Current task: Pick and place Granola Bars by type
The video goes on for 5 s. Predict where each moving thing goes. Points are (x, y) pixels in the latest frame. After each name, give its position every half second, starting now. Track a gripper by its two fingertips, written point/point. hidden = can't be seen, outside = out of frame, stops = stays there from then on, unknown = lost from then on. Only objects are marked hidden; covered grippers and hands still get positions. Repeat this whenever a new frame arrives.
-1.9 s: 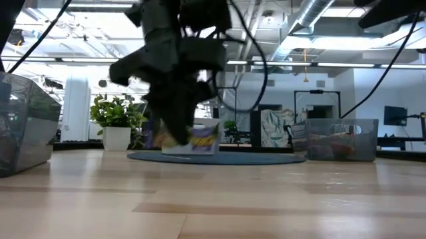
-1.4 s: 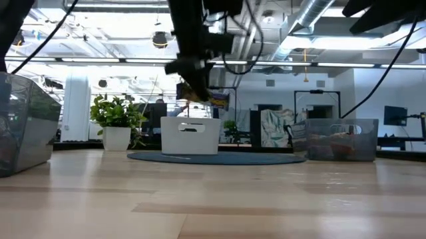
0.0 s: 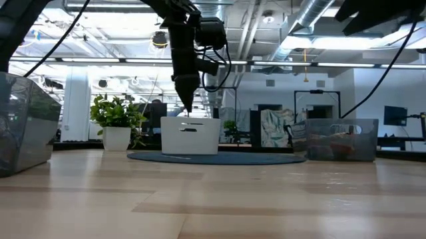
robot's left gripper: (190, 109)/(190, 112) (187, 65)/(186, 64) outside outside outside outside outside outside outside outside outside
robot's right gripper: (338, 24)/(345, 36) outside outside outside outside outside outside outside outside outside outside/(355, 11)

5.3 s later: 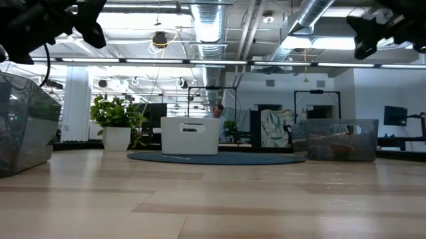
robot's left gripper: outside outside (111, 8)/outside (115, 10)/outside (100, 1)/outside (106, 37)/(96, 27) (99, 39)/(85, 31) (95, 43)/(81, 33) (100, 49)/(88, 39) (103, 49)/(92, 43) (103, 48)/(92, 44)
robot's right gripper: outside/(348, 18) (366, 8)/(343, 28) (361, 15)/(340, 34) (361, 15)/(340, 34) (367, 12)/(343, 33) (362, 16)/(340, 35) (360, 17)/(339, 37) (359, 37)/(339, 56) (358, 42)/(339, 61) (356, 46)/(337, 60) (356, 47)/(337, 60)

